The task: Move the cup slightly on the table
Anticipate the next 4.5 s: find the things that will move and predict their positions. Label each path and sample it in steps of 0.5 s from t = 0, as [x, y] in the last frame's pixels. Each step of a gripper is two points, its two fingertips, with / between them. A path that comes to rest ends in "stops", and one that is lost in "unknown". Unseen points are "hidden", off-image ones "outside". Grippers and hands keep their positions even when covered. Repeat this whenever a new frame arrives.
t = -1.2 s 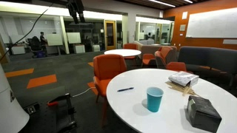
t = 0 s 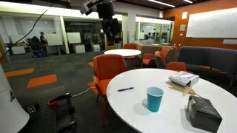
teal plastic cup: [154, 99] [154, 99] [154, 99] [155, 99] [155, 98] [151, 93] [148, 88] [145, 83] [146, 83] [143, 82]
gripper: [117, 43]/[110, 41] [133, 68]/[125, 63] [146, 82]/[137, 75] [155, 90]/[146, 83] [154, 95]/[149, 89] [151, 91]/[151, 91] [146, 82]/[146, 82] [143, 77]/[143, 77] [144, 77]/[144, 77] [144, 75]/[141, 73]

